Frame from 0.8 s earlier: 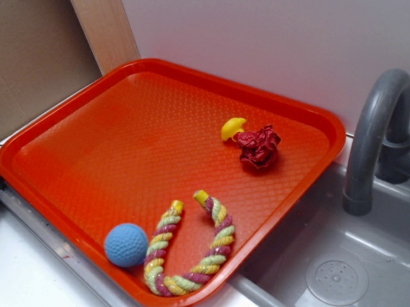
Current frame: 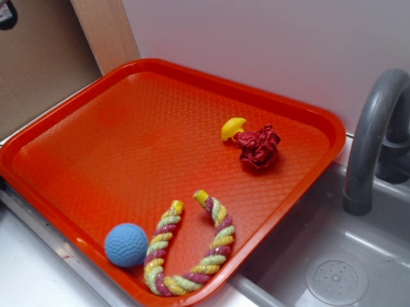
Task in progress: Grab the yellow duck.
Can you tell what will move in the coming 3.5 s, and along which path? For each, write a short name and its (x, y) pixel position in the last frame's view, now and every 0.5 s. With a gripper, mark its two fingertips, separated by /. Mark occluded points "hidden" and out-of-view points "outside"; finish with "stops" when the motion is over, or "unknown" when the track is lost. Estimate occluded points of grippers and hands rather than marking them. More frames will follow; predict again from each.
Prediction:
yellow rubber duck: (234, 130) (234, 130) (234, 130) (234, 130) (236, 130) (237, 134) (208, 133) (168, 87)
crumpled red paper: (259, 146) (259, 146) (259, 146) (262, 146) (279, 145) (268, 145) (248, 143) (253, 146)
robot's right gripper: outside (92, 27)/(128, 26) (163, 76)/(200, 82) (207, 113)/(246, 125) (234, 127)/(275, 141) (231, 134)/(256, 143) (211, 133)/(229, 140) (168, 75)/(188, 83)

